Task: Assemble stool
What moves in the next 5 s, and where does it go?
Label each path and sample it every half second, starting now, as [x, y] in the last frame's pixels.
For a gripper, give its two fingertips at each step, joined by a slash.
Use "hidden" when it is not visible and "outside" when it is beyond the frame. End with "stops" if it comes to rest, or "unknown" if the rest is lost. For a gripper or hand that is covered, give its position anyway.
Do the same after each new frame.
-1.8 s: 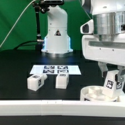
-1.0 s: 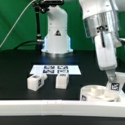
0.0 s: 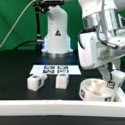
gripper: [116, 76]/[110, 80] [116, 77]/[109, 80] [102, 64]/[95, 69] [98, 65]/[93, 69] [75, 68]/[78, 72] [75, 68]/[78, 72] [65, 69]/[77, 74] [59, 72]/[80, 74] [55, 73]/[77, 74] [44, 80]/[65, 82] [45, 79]/[64, 81]

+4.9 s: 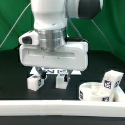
white stool leg: [62, 80] [62, 80] [62, 80] [62, 80] [62, 80] [62, 80] [62, 80] [64, 76] [66, 70] [69, 69] [72, 69]
gripper: [45, 79]/[65, 81] [48, 79]/[67, 80] [52, 75]/[71, 76] [53, 80]/[73, 80] [53, 81]/[73, 81] [52, 78]/[70, 80] [54, 79]/[68, 80] [57, 78]/[67, 79] [63, 64]/[73, 65] [62, 67]/[73, 68] [67, 62]/[78, 62]

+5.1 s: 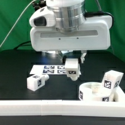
white stool leg: [72, 69] [77, 71] [82, 74] [89, 75] [88, 76] [88, 79] [88, 80] stops
gripper: [66, 63]/[78, 63] [68, 62]/[81, 62] [76, 64]/[89, 64] [83, 65]/[96, 64] [82, 67]/[95, 67] [82, 71]/[95, 70] [81, 71]/[96, 71] [76, 69]/[99, 69] [74, 66]/[98, 66] [76, 68]/[100, 67] [75, 71]/[99, 71]

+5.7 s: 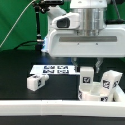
white stool leg: [87, 80] [86, 80] [85, 79] [85, 79] stops
gripper: [80, 72]/[93, 72] [81, 71]/[92, 73] [84, 70]/[92, 74] [86, 70]/[90, 75] [88, 70]/[88, 75] [90, 69]/[87, 77] [93, 60]/[92, 68] [87, 59]/[99, 68] [84, 60]/[104, 66] [81, 63]/[106, 64] [79, 66]/[103, 63]

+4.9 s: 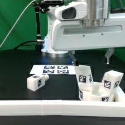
white stool leg: [84, 79] [84, 79] [84, 79] [84, 79] [84, 79] [83, 79] [84, 79] [87, 79] [89, 79] [90, 80] [91, 81]
gripper: [79, 65]/[103, 64] [82, 69]/[102, 63] [82, 70]/[95, 63] [80, 75]/[88, 67] [81, 75]/[89, 69] [82, 74]/[88, 70] [79, 74]/[89, 71] [82, 72]/[94, 72] [83, 72]/[95, 73] [84, 71]/[94, 74] [89, 72]/[92, 75]

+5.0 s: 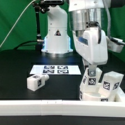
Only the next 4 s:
gripper: [89, 72]/[92, 75] [91, 72]/[92, 76] [94, 65]/[103, 70] [90, 67]/[108, 70] [85, 69]/[110, 69] [83, 71]/[107, 68] [84, 72]/[103, 68] [85, 75]/[97, 70] [84, 76]/[90, 70]

